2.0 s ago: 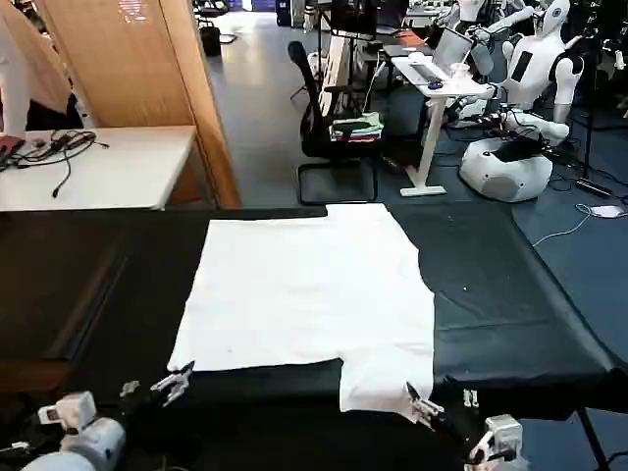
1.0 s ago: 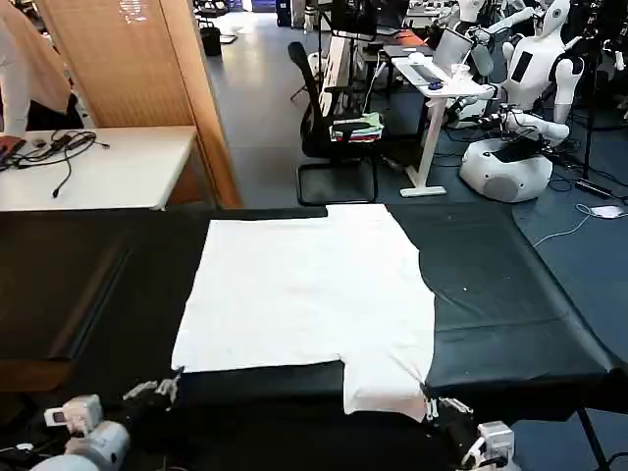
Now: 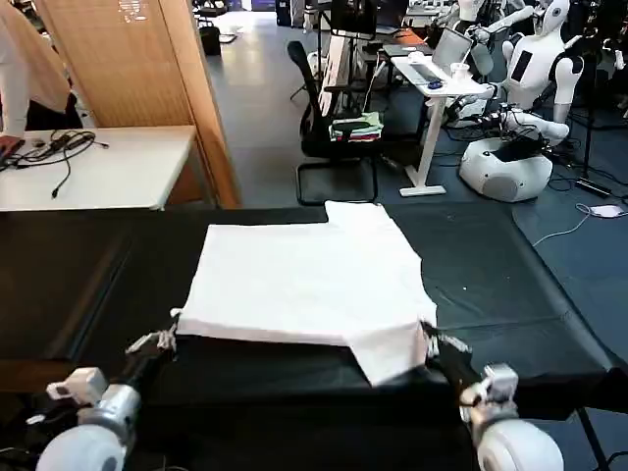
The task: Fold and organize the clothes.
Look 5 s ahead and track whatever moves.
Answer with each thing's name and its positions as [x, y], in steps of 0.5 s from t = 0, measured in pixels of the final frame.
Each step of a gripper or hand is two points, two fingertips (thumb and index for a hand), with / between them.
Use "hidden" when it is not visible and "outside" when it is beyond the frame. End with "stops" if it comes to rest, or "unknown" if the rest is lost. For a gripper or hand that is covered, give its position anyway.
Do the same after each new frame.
white T-shirt: [317, 287] [313, 275] [312, 270] [312, 270] [312, 270] [308, 281] [302, 303] stops
human hand on the right: outside outside [626, 248]/[620, 251] outside outside outside outside outside [616, 205]/[594, 210] [604, 204]/[583, 212] [597, 205]/[576, 217]
robot's left gripper: [184, 308]/[184, 308] [183, 292]/[183, 292] [167, 290]/[200, 287] [168, 311]/[199, 308] [186, 322]/[186, 322] [176, 337]/[176, 337] [145, 373]/[184, 375] [142, 351]/[182, 354] [171, 261]/[202, 258] [195, 246]/[222, 243] [193, 244]/[219, 240]
robot's right gripper: [416, 291]/[416, 291] [404, 273]/[404, 273] [393, 284]/[422, 280] [401, 309]/[431, 303] [415, 313]/[417, 313] [430, 344]/[430, 344] [412, 366]/[447, 355] [420, 300]/[455, 290] [393, 234]/[423, 228] [378, 223]/[404, 220] [373, 230]/[398, 227]

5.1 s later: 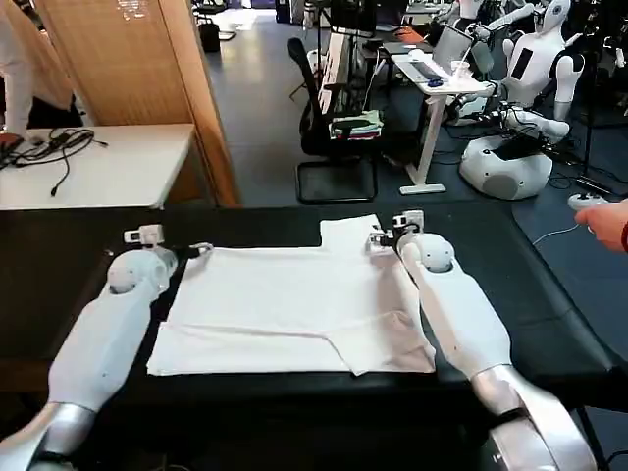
white T-shirt: [301, 307] [299, 307] [297, 306] [291, 310] [289, 322] [289, 329] [288, 330] [286, 330] [286, 329] [285, 326] [285, 322]
human hand on the right: [596, 205]/[575, 218] [594, 208]/[573, 222] [618, 201]/[599, 210] [626, 212]/[615, 220] outside outside outside [626, 244]/[611, 252] [624, 244]/[607, 253] [620, 241]/[599, 249] [619, 245]/[598, 251]
robot's left gripper: [194, 246]/[215, 242] [199, 250]/[200, 250] [196, 244]/[196, 244] [181, 255]/[181, 255] [171, 284]/[171, 284] [153, 312]/[186, 319] [152, 301]/[187, 307] [163, 299]/[194, 296] [175, 301]/[189, 299] [185, 289]/[185, 289] [162, 283]/[192, 281]
robot's right gripper: [371, 231]/[397, 229] [379, 233]/[380, 233] [380, 221]/[380, 221] [406, 244]/[406, 244] [410, 286]/[410, 286] [390, 323]/[420, 310] [397, 301]/[428, 290] [393, 276]/[422, 271] [392, 276]/[412, 275] [403, 272]/[403, 272] [393, 273]/[421, 272]

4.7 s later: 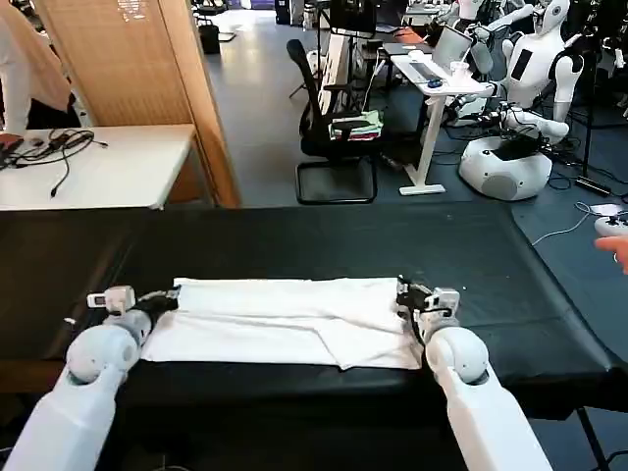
white T-shirt: [285, 322] [285, 322] [285, 322] [285, 322] [280, 322] [255, 320] [252, 319] [271, 319] stops
human hand on the left: [17, 143]/[4, 153] [17, 143]/[4, 153] [17, 144]/[4, 153] [18, 144]/[5, 154] [17, 143]/[4, 153] outside outside outside outside [19, 12]/[10, 3] outside
human hand on the right: [616, 236]/[595, 243] [621, 251]/[601, 257] [625, 262]/[608, 268] [626, 265]/[613, 271] [626, 259]/[611, 265] outside outside outside outside outside outside
robot's left gripper: [170, 286]/[199, 283] [158, 282]/[188, 279] [154, 307]/[183, 300] [172, 315]/[177, 314] [170, 310]/[170, 310] [109, 303]/[109, 303] [212, 300]/[212, 300] [294, 295]/[294, 295] [309, 297]/[309, 297] [313, 300]/[341, 299] [243, 257]/[275, 258]
robot's right gripper: [387, 272]/[413, 273] [394, 273]/[423, 272] [388, 274]/[419, 270] [385, 275]/[415, 272] [386, 273]/[416, 270] [387, 276]/[417, 273] [397, 280]/[428, 278] [398, 281]/[430, 279] [393, 285]/[424, 282] [380, 286]/[410, 279] [312, 291]/[341, 276]

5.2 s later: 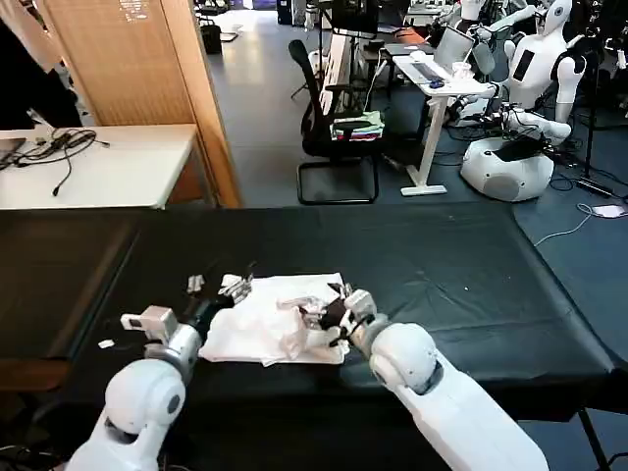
white T-shirt: [275, 319] [275, 319] [275, 319] [275, 319] [275, 319] [275, 319] [275, 319] [275, 319] [240, 308] [183, 291] [149, 278]
robot's left gripper: [226, 261]/[259, 262] [220, 266]/[253, 267] [219, 269]/[252, 271] [217, 275]/[251, 277] [218, 279]/[251, 280] [220, 283]/[253, 284] [216, 283]/[245, 282] [208, 302]/[231, 294] [225, 305]/[225, 305] [178, 286]/[178, 286] [146, 253]/[146, 253]
robot's right gripper: [297, 300]/[324, 280] [342, 302]/[368, 282] [311, 300]/[338, 280] [277, 307]/[300, 282] [287, 293]/[290, 289] [310, 290]/[336, 272] [353, 284]/[382, 272] [379, 284]/[410, 275] [375, 283]/[406, 274] [382, 283]/[413, 275] [375, 288]/[407, 280]

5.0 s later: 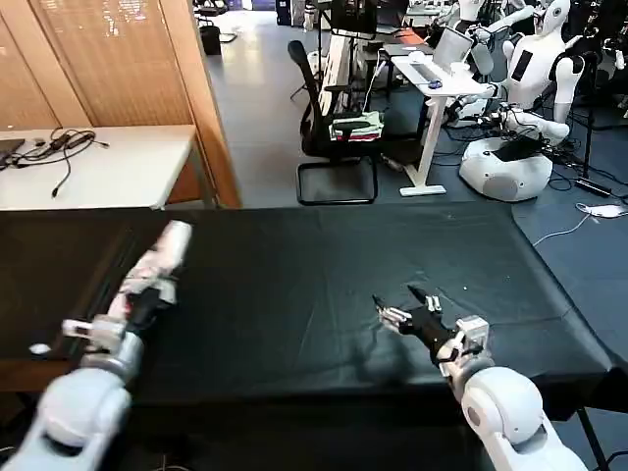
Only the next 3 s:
white T-shirt: [149, 278] [239, 312] [239, 312] [261, 309] [284, 306] stops
robot's left gripper: [146, 253]/[146, 253] [254, 282]/[287, 292] [251, 267]/[286, 282] [235, 266]/[271, 280] [220, 275]/[257, 286] [204, 293]/[241, 299] [195, 336]/[233, 340]
robot's right gripper: [375, 288]/[407, 280] [358, 307]/[388, 298] [299, 314]/[327, 306] [298, 317]/[299, 317] [330, 292]/[356, 282] [367, 294]/[399, 282] [411, 338]/[451, 329]

